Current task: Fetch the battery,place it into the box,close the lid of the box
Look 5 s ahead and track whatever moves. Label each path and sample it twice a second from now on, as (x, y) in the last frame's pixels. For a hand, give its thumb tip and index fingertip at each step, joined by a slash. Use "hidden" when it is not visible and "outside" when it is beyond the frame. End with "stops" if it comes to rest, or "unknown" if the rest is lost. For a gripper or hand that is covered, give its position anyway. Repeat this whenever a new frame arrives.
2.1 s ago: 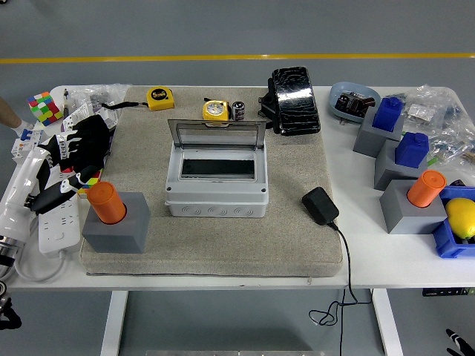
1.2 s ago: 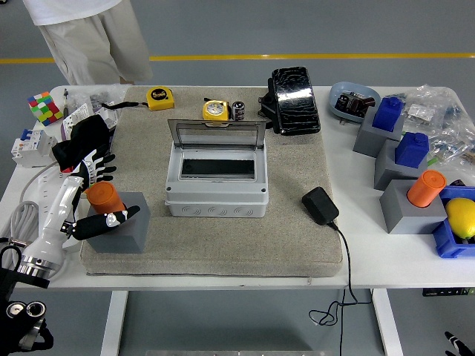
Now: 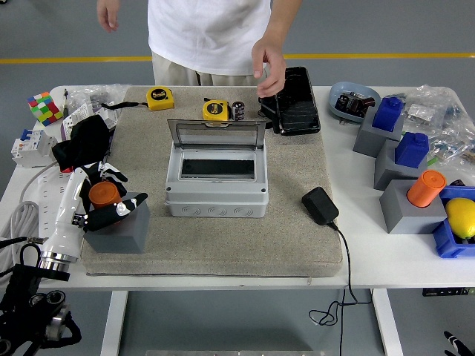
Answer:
orange cylindrical battery: (107, 204) (108, 200) (121, 181) (170, 151) (214, 162) (223, 164) (223, 162) (223, 172) stops
left robot hand: (146, 195)/(126, 179) (146, 183)/(127, 187) (162, 166)/(143, 170) (215, 159)/(198, 149) (246, 177)/(243, 158) (249, 181)/(252, 156) (249, 182)/(255, 152) (246, 182)/(258, 152) (255, 164)/(259, 129) (255, 143)/(248, 108) (244, 146)/(234, 120)
right robot hand: (445, 352)/(445, 333) (447, 352)/(446, 333) (448, 353)/(448, 334) (448, 353)/(447, 334) (446, 355)/(445, 336) (445, 355)/(444, 337) (444, 355)/(443, 338) (444, 355)/(443, 338) (444, 355)/(443, 341) (444, 355)/(443, 343) (445, 355)/(444, 344)
human hand on the left: (115, 28)/(110, 32) (147, 19)/(142, 22) (139, 29)/(133, 33) (143, 34)/(138, 39) (144, 35)/(139, 39) (144, 36)/(139, 41) (144, 37)/(140, 42) (145, 38)/(140, 42) stops
human hand on the right: (257, 76)/(259, 88) (250, 124)/(269, 154) (252, 137)/(269, 170) stops

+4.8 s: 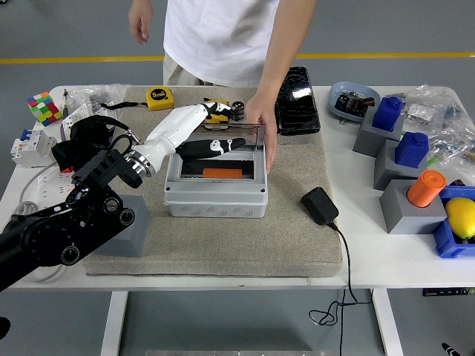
tinted transparent box lid: (217, 136) (216, 142) (216, 155) (216, 163) stops
left robot hand: (244, 142)/(235, 114) (243, 153)/(233, 129) (242, 163)/(232, 144) (231, 139)/(226, 123) (170, 87)/(173, 73) (99, 73)/(107, 64) (73, 67)/(80, 57) (69, 66)/(76, 57) (68, 67)/(76, 60) (65, 67)/(73, 59) (63, 65)/(72, 57)
right robot hand: (445, 355)/(443, 345) (446, 355)/(445, 344) (446, 355)/(445, 342) (446, 355)/(446, 340) (450, 352)/(449, 335) (453, 351)/(452, 333) (453, 347)/(451, 329) (453, 350)/(451, 332) (454, 353)/(452, 335) stops
human hand on the right: (250, 139)/(268, 172) (250, 139)/(268, 173) (250, 139)/(268, 173) (248, 136)/(269, 159) (84, 60)/(87, 76) outside outside outside outside outside outside

